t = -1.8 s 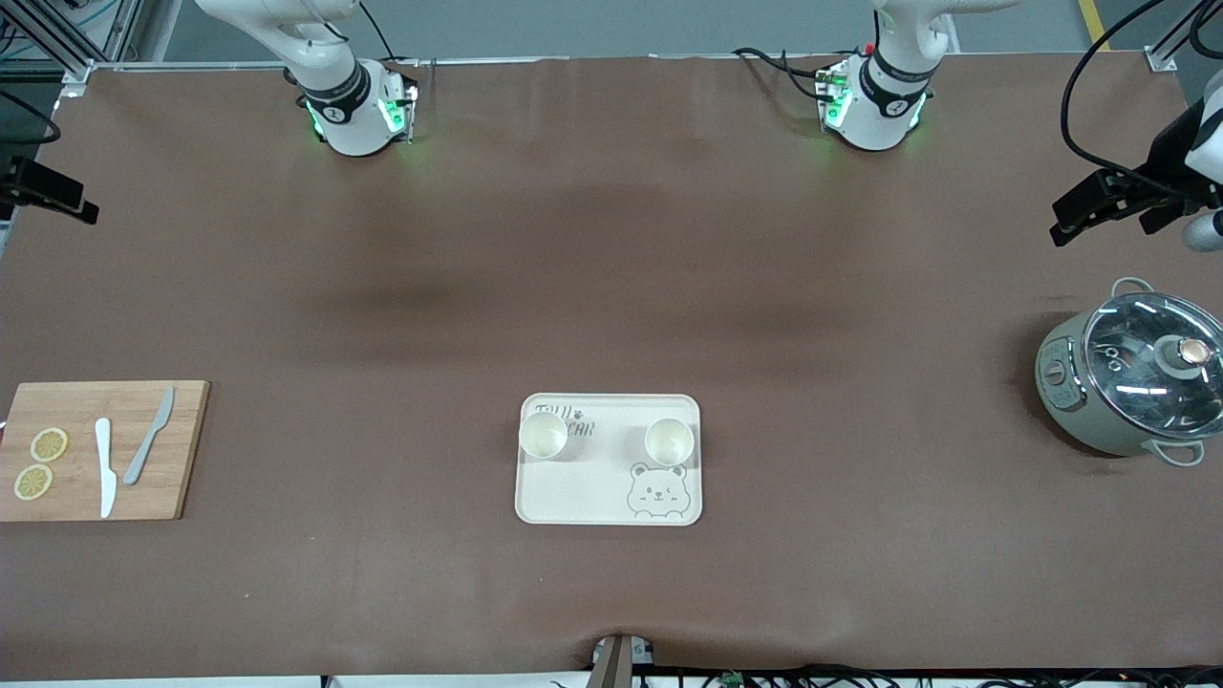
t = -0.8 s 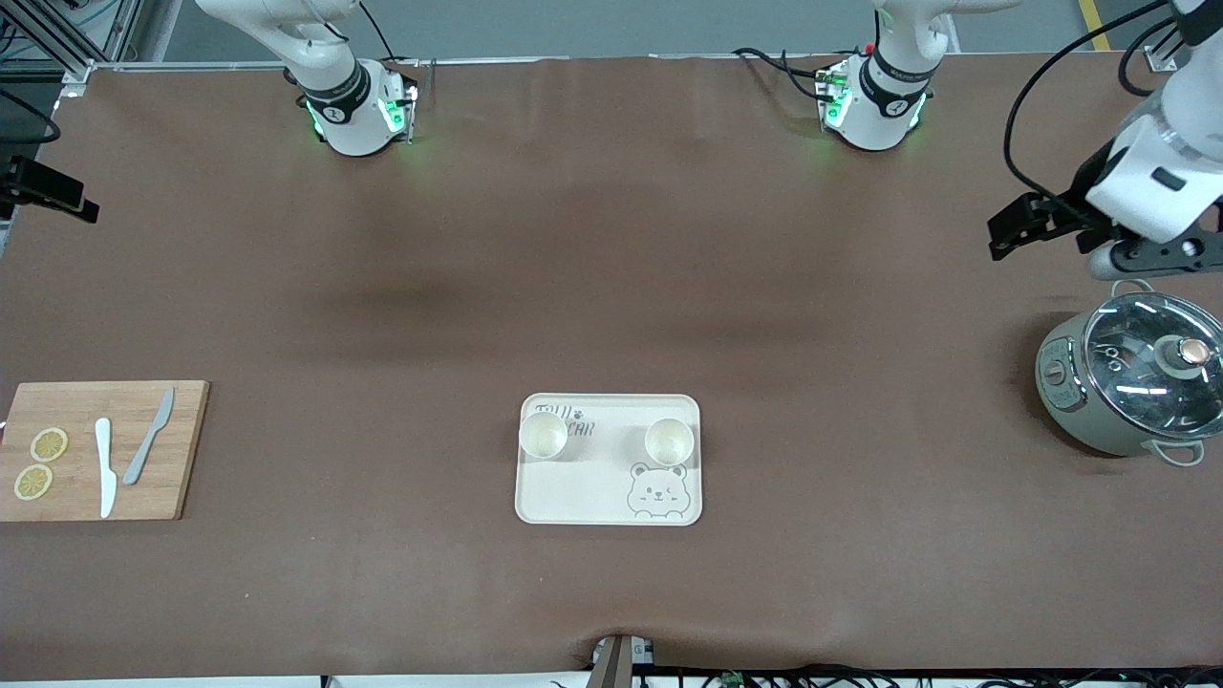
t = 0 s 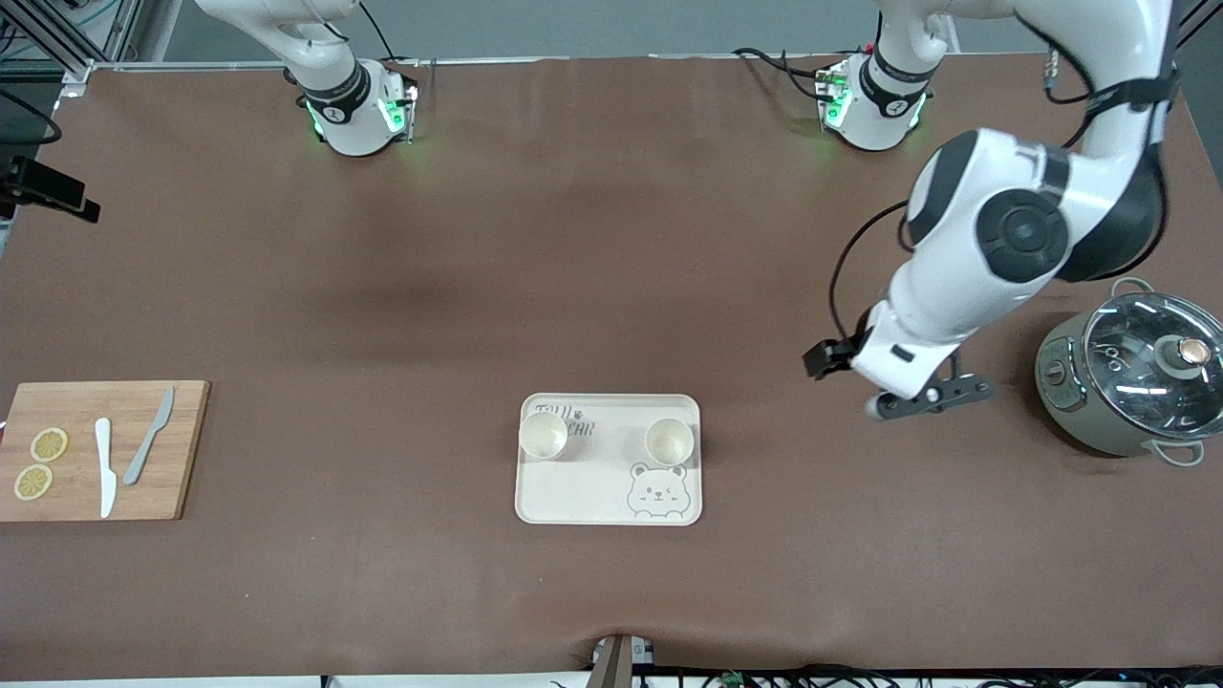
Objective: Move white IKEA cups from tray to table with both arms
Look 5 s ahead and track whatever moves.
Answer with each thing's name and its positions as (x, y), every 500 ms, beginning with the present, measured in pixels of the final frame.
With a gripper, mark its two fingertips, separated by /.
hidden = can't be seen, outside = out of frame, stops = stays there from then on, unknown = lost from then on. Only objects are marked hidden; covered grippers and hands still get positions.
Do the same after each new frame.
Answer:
white cup: (669, 441) (669, 441) (669, 441) (668, 441) (665, 441) (673, 434) (735, 434) (814, 428) (846, 407) (867, 398) (880, 393)
robot's left gripper: (820, 372)/(883, 360) (735, 424)/(791, 409) (691, 442)/(743, 428) (664, 444)/(699, 434) (673, 436)/(678, 434) (682, 431)/(684, 430) (756, 434)/(757, 433) (831, 423)/(833, 422) (857, 396)/(859, 395) (877, 386)/(878, 385) (893, 386)/(897, 383)
robot's right gripper: (18, 211)/(96, 215) (18, 211)/(96, 215) (16, 211)/(95, 215) (15, 211)/(93, 215) (17, 211)/(94, 215) (53, 245)/(125, 249) (148, 338)/(212, 336) (258, 402)/(308, 416) (367, 422)/(408, 449) (449, 412)/(485, 446) (486, 409)/(519, 444)

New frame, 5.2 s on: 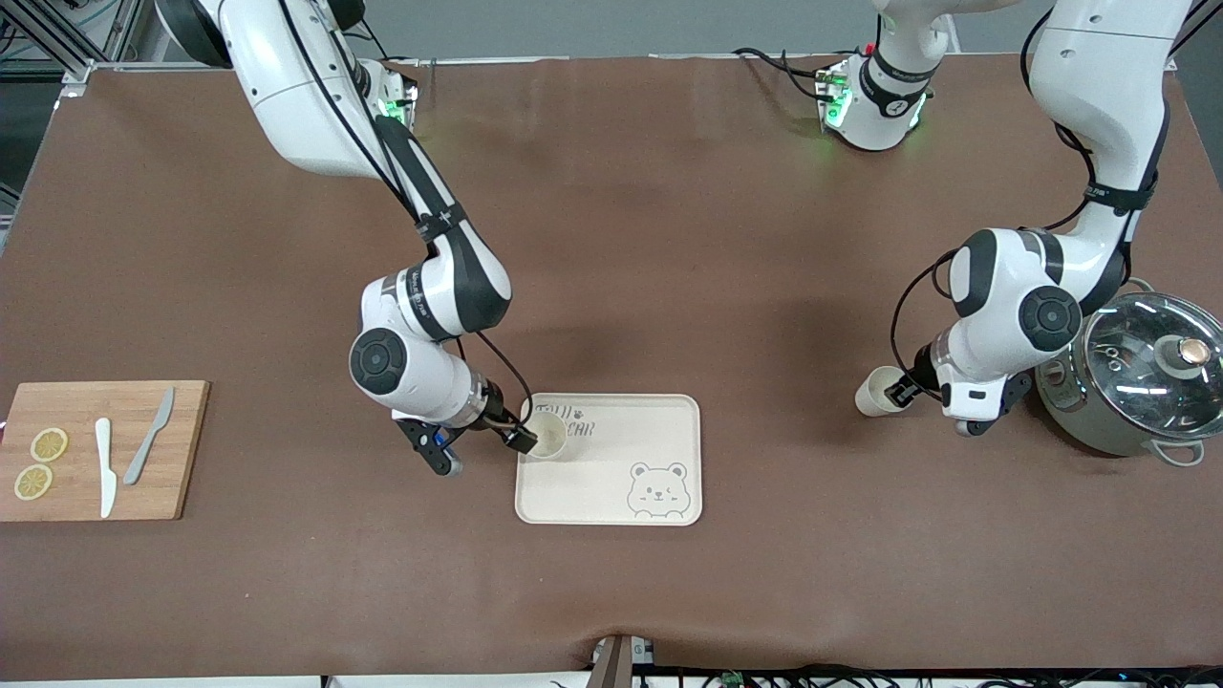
white cup: (545, 434) (545, 434) (545, 434) (487, 414) (348, 352) (299, 321) (286, 317) stops
robot's left gripper: (890, 394)/(906, 379) (914, 414)/(953, 380) (963, 413)/(1010, 379) (1011, 410)/(1065, 380) (1079, 364)/(1147, 343) (1083, 288)/(1161, 271) (1052, 220)/(1135, 206) (1050, 204)/(1130, 192) stops
robot's right gripper: (498, 403)/(531, 439) (520, 412)/(545, 438) (536, 425)/(537, 426) (483, 401)/(484, 402) (316, 348)/(317, 349) (275, 315)/(277, 315) (262, 318)/(264, 318) (263, 317)/(273, 317) (227, 311)/(270, 310) (111, 334)/(173, 325) (72, 272)/(143, 270)

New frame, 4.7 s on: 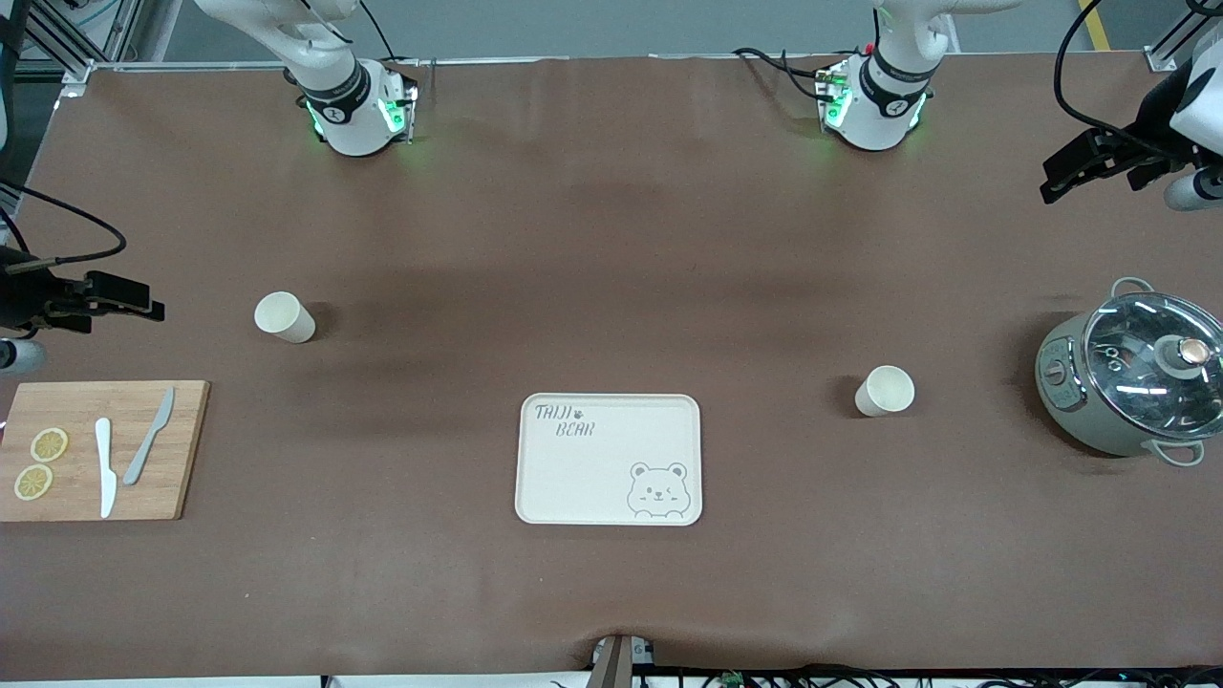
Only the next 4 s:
robot's left gripper: (1047, 197)/(1127, 185) (1043, 203)/(1122, 191) (1043, 205)/(1121, 193) (1042, 218)/(1120, 207) stops
robot's right gripper: (94, 326)/(161, 314) (41, 213)/(119, 213) (56, 227)/(138, 231) (43, 224)/(123, 227) (40, 224)/(120, 226) stops

